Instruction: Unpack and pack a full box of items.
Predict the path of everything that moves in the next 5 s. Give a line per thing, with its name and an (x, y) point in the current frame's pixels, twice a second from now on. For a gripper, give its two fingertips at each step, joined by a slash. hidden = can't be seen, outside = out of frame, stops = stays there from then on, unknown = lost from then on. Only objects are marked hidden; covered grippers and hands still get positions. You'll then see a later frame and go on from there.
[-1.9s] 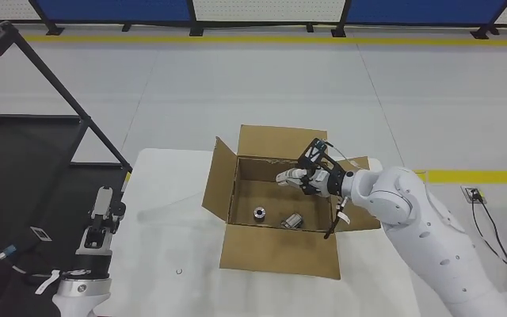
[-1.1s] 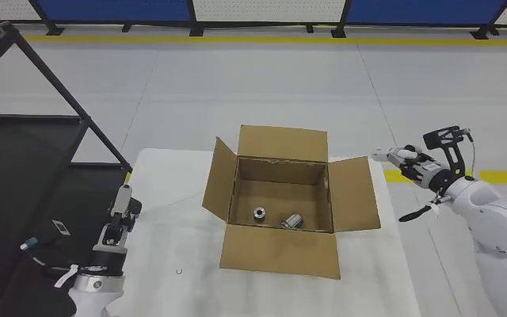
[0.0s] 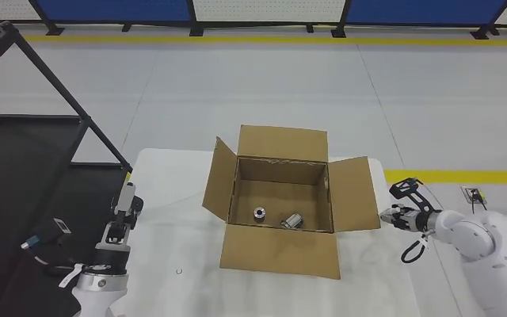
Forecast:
robot's left gripper: (129, 198)/(129, 186) (123, 201)/(121, 188) (119, 202)/(115, 190) (112, 206)/(104, 192) (93, 217)/(75, 204) (93, 212)/(72, 199) (93, 211)/(72, 198) (97, 213)/(77, 200) (96, 216)/(76, 205) stops
robot's right gripper: (384, 217)/(391, 213) (377, 220)/(387, 215) (374, 220)/(406, 205) (387, 160)/(429, 147) (303, 176)/(335, 145) (260, 203)/(287, 175) (258, 201)/(283, 173) (243, 215)/(268, 187) (242, 224)/(270, 198) (245, 226)/(268, 205) (255, 208)/(261, 204)

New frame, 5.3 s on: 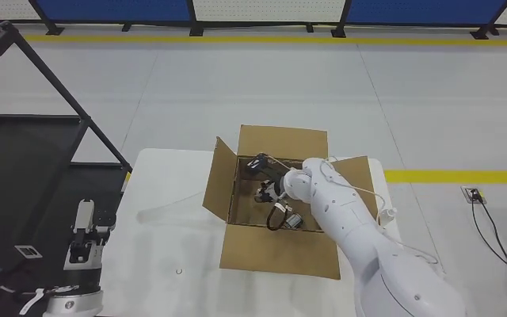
small hollow metal cylinder: (261, 194) (259, 180) (261, 178) (267, 182) (274, 185) (280, 189) (287, 193) (293, 196) (299, 200) (306, 203) (312, 207)
flanged metal part: (292, 222) (292, 222) (292, 221) (292, 220) (292, 219) (292, 217) (291, 216) (291, 215) stops
robot's left gripper: (101, 214)/(85, 203) (111, 212)/(97, 201) (107, 213)/(92, 202) (114, 212)/(102, 201) (103, 214)/(90, 202) (119, 207)/(108, 195) stops
robot's right gripper: (257, 197)/(262, 192) (257, 182)/(262, 177) (247, 177)/(251, 171) (242, 179)/(246, 171) (240, 184)/(243, 177) (270, 176)/(273, 168) (342, 216)/(348, 207) (380, 262)/(387, 257) (373, 248)/(379, 245) (375, 245)/(382, 243) (371, 242)/(407, 234)

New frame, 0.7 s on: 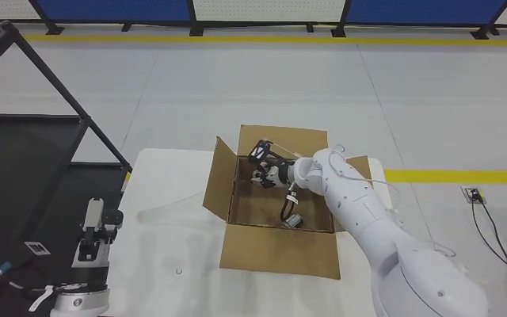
small hollow metal cylinder: (257, 176) (263, 180) (270, 183) (276, 187) (283, 190) (289, 194) (296, 198) (302, 201) (309, 205) (315, 209) (322, 212)
flanged metal part: (292, 222) (292, 221) (292, 219) (292, 218) (291, 217) (291, 215) (291, 214) (291, 213) stops
robot's left gripper: (109, 212)/(95, 201) (110, 212)/(97, 202) (116, 212)/(107, 201) (105, 212)/(91, 200) (121, 206)/(111, 194) stops
robot's right gripper: (253, 180)/(257, 174) (243, 177)/(247, 170) (242, 179)/(246, 171) (245, 175)/(249, 168) (296, 189)/(300, 180) (370, 238)/(377, 231) (374, 258)/(380, 254) (376, 245)/(383, 243) (371, 246)/(389, 241) (384, 223)/(427, 217) (358, 188)/(406, 159)

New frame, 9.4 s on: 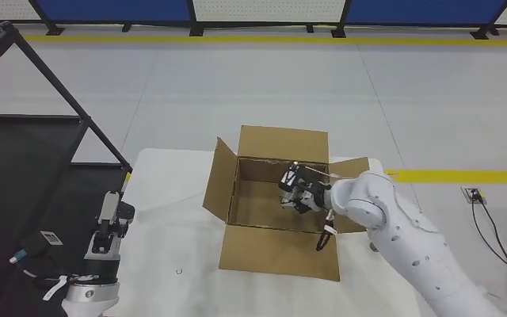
flanged metal part: (288, 197) (298, 205) (301, 200) (346, 248) (379, 282) (367, 264) (359, 254) (355, 252) (347, 248) (351, 251) (358, 254)
robot's right gripper: (284, 205)/(294, 187) (293, 214)/(304, 194) (296, 213)/(306, 190) (363, 269)/(373, 239) (371, 299)/(378, 274) (360, 268)/(368, 249) (354, 265)/(362, 246) (353, 269)/(365, 241) (352, 272)/(368, 235) (361, 273)/(377, 231) (367, 273)/(384, 228)

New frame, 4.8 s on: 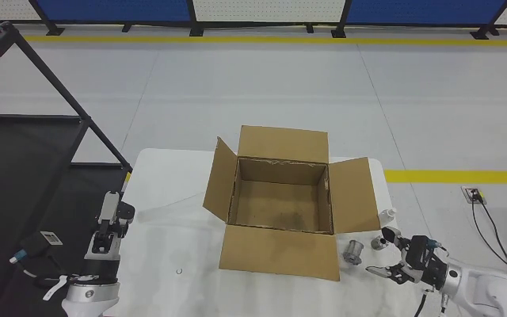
open cardboard box: (281, 200) (281, 200) (281, 200) (279, 199) (274, 199) (269, 198) (264, 196) stops
robot's left gripper: (121, 206)/(111, 194) (117, 207)/(106, 196) (112, 212)/(101, 202) (106, 216)/(94, 208) (98, 221)/(82, 213) (94, 223)/(77, 215) (86, 226)/(66, 219) (127, 246)/(137, 231) (135, 247)/(148, 232) (177, 251)/(190, 236) (199, 245)/(201, 243)
robot's right gripper: (367, 273)/(384, 228) (357, 262)/(377, 224) (358, 227)/(359, 225) (344, 216)/(344, 216) (330, 213)/(330, 213) (318, 212)/(318, 212) (309, 206)/(309, 206) (330, 203)/(330, 202) (339, 214)/(353, 200) (339, 221)/(363, 198) (349, 223)/(374, 202)

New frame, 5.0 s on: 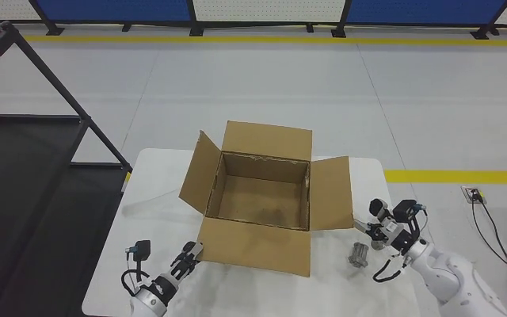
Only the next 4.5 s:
flanged metal part: (359, 255) (356, 254) (353, 252) (347, 248) (352, 251) (357, 255) (356, 255) (352, 248) (360, 231) (373, 210)
open cardboard box: (261, 195) (258, 198) (256, 202) stops
robot's left gripper: (199, 245)/(201, 243) (197, 246)/(197, 246) (194, 255)/(194, 254) (188, 255)/(192, 251) (174, 258)/(185, 243) stops
robot's right gripper: (349, 223)/(374, 202) (354, 223)/(378, 203) (349, 221)/(373, 197) (351, 252)/(368, 216) (348, 265)/(362, 227) (351, 269)/(364, 231) (351, 271)/(363, 233) (347, 260)/(353, 241) (358, 236)/(367, 219) (373, 215)/(388, 198)

